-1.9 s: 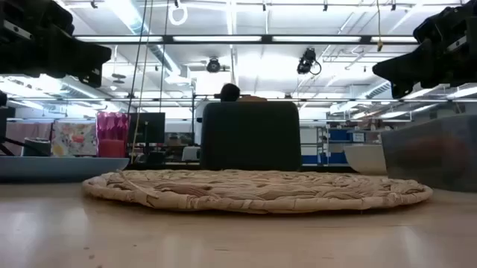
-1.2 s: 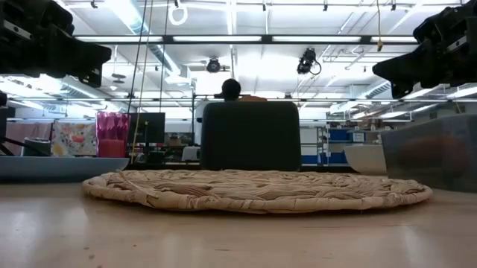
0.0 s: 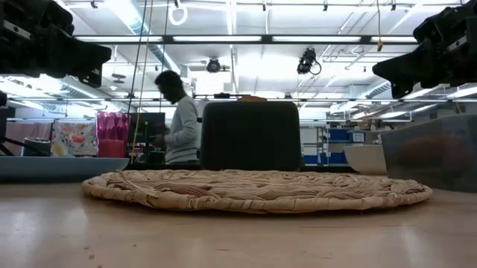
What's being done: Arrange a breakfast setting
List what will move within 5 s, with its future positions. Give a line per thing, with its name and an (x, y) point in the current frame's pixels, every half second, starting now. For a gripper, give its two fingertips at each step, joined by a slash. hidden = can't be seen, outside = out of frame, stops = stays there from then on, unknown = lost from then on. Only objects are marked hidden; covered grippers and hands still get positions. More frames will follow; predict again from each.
white ceramic bowl: (372, 159) (372, 159) (372, 159) (372, 159) (372, 159) (372, 159) (372, 159) (372, 159) (374, 150) (369, 103) (310, 51)
robot's left gripper: (113, 55)/(110, 53) (113, 34)/(111, 32) (116, 36)/(115, 33) (115, 21)/(113, 19) (110, 0)/outside (110, 0)/outside outside stops
robot's right gripper: (372, 70)/(370, 72) (368, 73)/(366, 75) (362, 77)/(362, 80) (360, 37)/(360, 37) (364, 41)/(365, 41) (351, 87)/(358, 88) (362, 137)/(370, 136) (376, 152)/(380, 151) (381, 157)/(381, 157) (373, 78)/(373, 78) (313, 17)/(313, 17)

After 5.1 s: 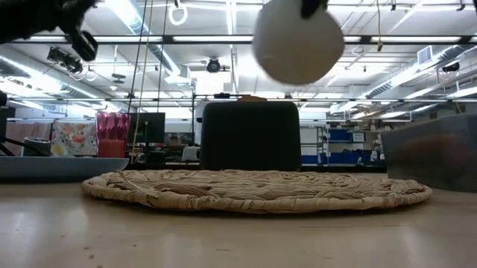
white ceramic bowl: (298, 40) (270, 115) (259, 135) (260, 138) (262, 141) stops
orange cereal box: hidden hidden hidden hidden hidden hidden hidden hidden hidden (36, 37) (61, 31)
robot's right gripper: (300, 26)/(300, 27) (287, 118)/(287, 118) (287, 133)/(287, 133) (301, 139)/(299, 139) (296, 99)/(282, 101) (279, 12)/(268, 24) outside/(289, 0) outside outside outside outside

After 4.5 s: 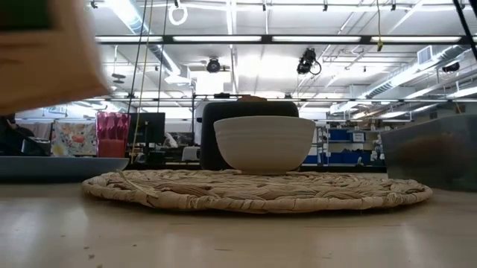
orange cereal box: (36, 37) (61, 31) (86, 25) (112, 19) hidden hidden hidden hidden hidden hidden hidden

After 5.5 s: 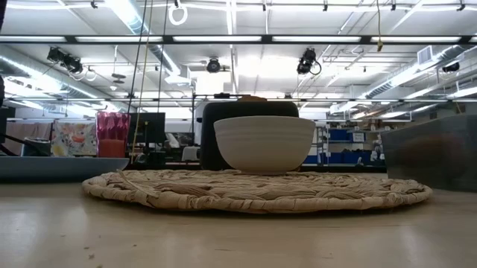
orange cereal box: hidden hidden hidden hidden hidden hidden hidden hidden (420, 3) (404, 4) (379, 6)
robot's right gripper: outside outside outside outside outside outside outside outside outside outside outside/(382, 4)

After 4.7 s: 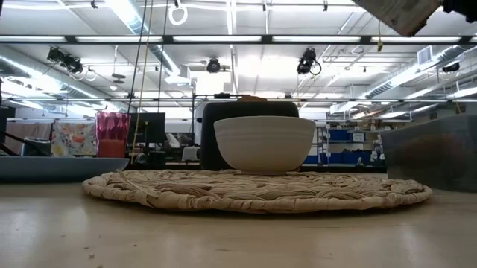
white ceramic bowl: (265, 144) (265, 144) (265, 144) (265, 144) (265, 144) (265, 144) (265, 144) (265, 144) (261, 142) (242, 138) (224, 138)
orange cereal box: (397, 4) (368, 8) (368, 7) (386, 4) (395, 3) (395, 3) (390, 3) (381, 4) (376, 4) stops
robot's left gripper: outside outside outside outside (218, 83)/(251, 83) (219, 79)/(248, 79) (180, 34)/(203, 27) (201, 120)/(229, 112) (206, 142)/(226, 137) (209, 130)/(211, 129) (194, 135)/(197, 135)
robot's right gripper: outside outside/(379, 12) outside/(376, 19) outside outside outside outside outside outside/(380, 2) stops

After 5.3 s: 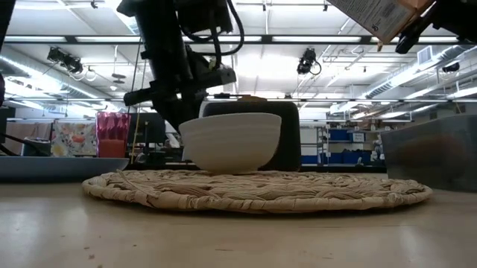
orange cereal box: (376, 4) (367, 7) (340, 18) (335, 41) (334, 54) (331, 56) (331, 49) (326, 43) stops
robot's left gripper: (189, 139)/(194, 139) (173, 110)/(189, 106) (151, 49)/(165, 39) (151, 53)/(165, 43) (151, 53)/(165, 43) (151, 53)/(165, 44) (152, 53)/(165, 44) (156, 50)/(168, 41) (156, 50)/(169, 40) (165, 44)/(177, 32) (166, 43)/(178, 32)
robot's right gripper: outside outside/(378, 7) (393, 7)/(371, 38) (393, 28)/(373, 53) (385, 45)/(368, 66) (381, 38)/(365, 59) (381, 29)/(365, 49) (379, 23)/(362, 42) (380, 17)/(362, 36) stops

